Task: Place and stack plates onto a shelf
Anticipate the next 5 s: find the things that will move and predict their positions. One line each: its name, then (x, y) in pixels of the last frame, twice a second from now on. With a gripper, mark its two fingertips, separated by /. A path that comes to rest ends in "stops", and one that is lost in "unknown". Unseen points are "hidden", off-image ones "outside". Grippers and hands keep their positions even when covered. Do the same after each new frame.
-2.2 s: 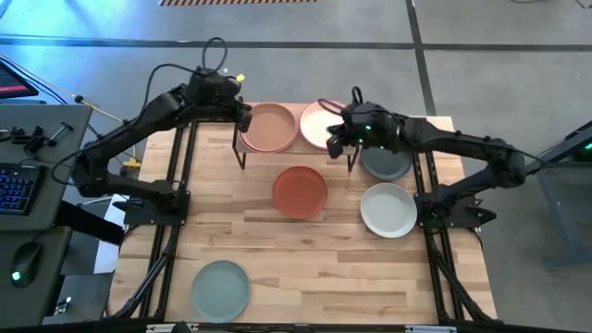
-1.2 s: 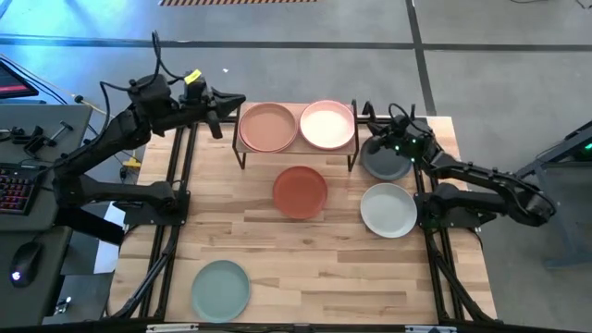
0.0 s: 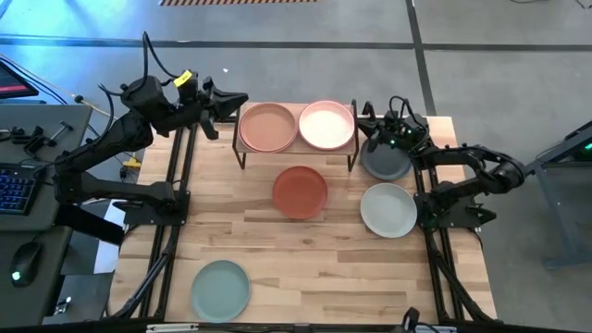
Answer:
robot's left gripper: (248, 95)/(248, 95) (241, 95)/(241, 95) (237, 111)/(237, 111) (240, 141)/(240, 141) (238, 145)/(238, 145) (243, 148)/(243, 148) (243, 147)/(243, 147) (243, 148)/(243, 148) (243, 148)/(243, 148) (244, 143)/(244, 149) (241, 185)/(239, 197)
robot's right gripper: (356, 124)/(356, 124) (369, 112)/(369, 112) (368, 112)/(368, 112) (353, 146)/(353, 146) (343, 154)/(343, 154) stops

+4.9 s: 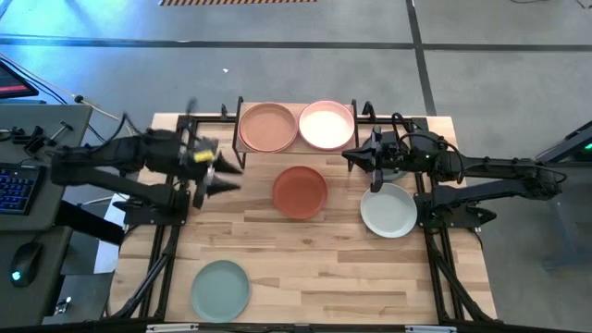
teal plate: (221, 291) (221, 291) (221, 291) (221, 291) (222, 288) (233, 274) (255, 250) (259, 245) stops
robot's left gripper: (243, 174)/(241, 186) (220, 255)/(221, 265) (214, 255)/(215, 265) (215, 257)/(217, 267) (220, 254)/(221, 260) (229, 247)/(229, 248) (241, 226)/(241, 226) (243, 220)/(246, 223) (232, 219)/(228, 228) (236, 240)/(227, 247) (243, 246)/(235, 252)

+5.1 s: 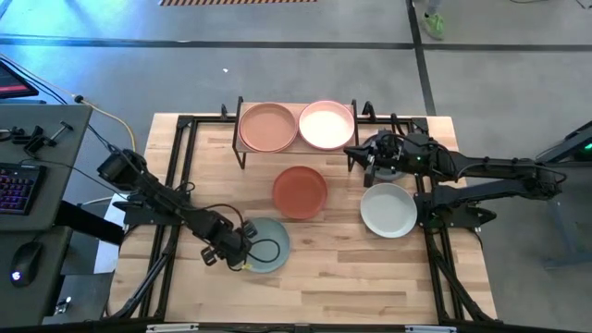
teal plate: (263, 245) (261, 240) (259, 235) (260, 223) (269, 188) (273, 158) (269, 135) (267, 119) (269, 125) stops
robot's left gripper: (242, 246)/(235, 252) (241, 250)/(241, 250) (242, 249)/(242, 249) (239, 245)/(239, 245) (252, 219)/(252, 219) (262, 186)/(262, 186) (259, 145)/(259, 145) (267, 141)/(267, 141) (266, 149)/(266, 149) stops

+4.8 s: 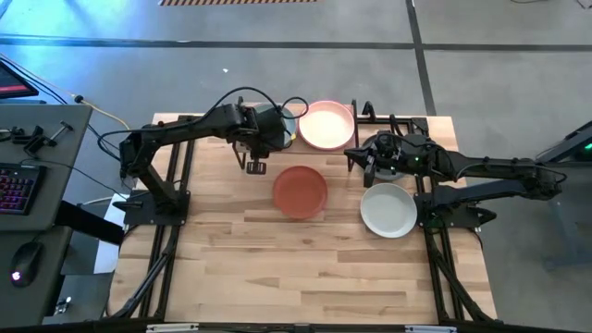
robot's left gripper: (267, 148)/(267, 151) (267, 146)/(266, 153) (266, 138)/(265, 150) (273, 143)/(273, 146) (272, 155)/(272, 155) (272, 151)/(272, 151) (271, 145)/(271, 145) (275, 141)/(275, 141) (275, 138)/(275, 138) (276, 119)/(276, 119) (267, 132)/(267, 132)

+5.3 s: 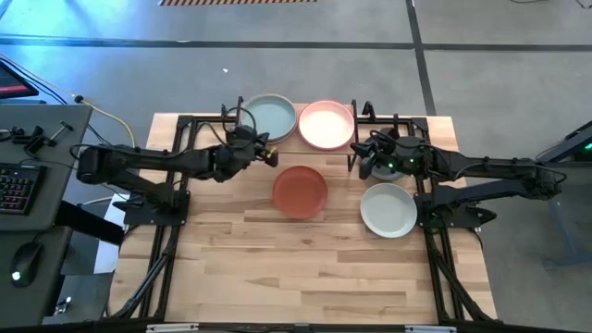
robot's left gripper: (268, 134)/(268, 134) (274, 139)/(274, 139) (265, 133)/(265, 133) (256, 157)/(256, 157) stops
robot's right gripper: (351, 145)/(351, 145) (345, 150)/(345, 150) (354, 137)/(354, 137) (358, 142)/(358, 142) (358, 142)/(358, 142) (355, 160)/(355, 160) (374, 213)/(374, 213) (380, 228)/(380, 228) (387, 221)/(387, 221) (397, 216)/(397, 216) (394, 223)/(401, 223)

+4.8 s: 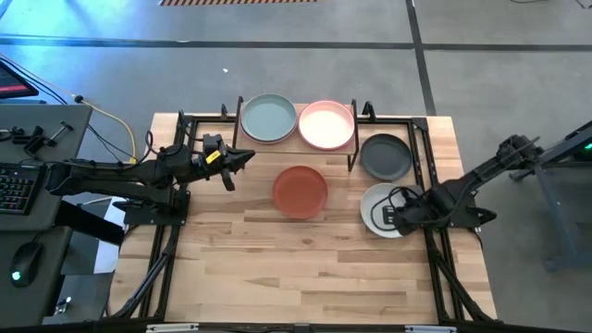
light grey plate: (388, 210) (388, 210) (388, 210) (388, 210) (383, 220) (361, 229) (348, 233) (343, 235) stops
robot's right gripper: (398, 220)/(401, 220) (378, 230)/(387, 229) (369, 235)/(377, 231) (372, 233)/(377, 231) (363, 238)/(363, 238) (357, 256)/(357, 256) (345, 263)/(345, 263) (354, 265)/(353, 258) (354, 253)/(354, 244) (357, 239)/(360, 234) (344, 244)/(348, 238)

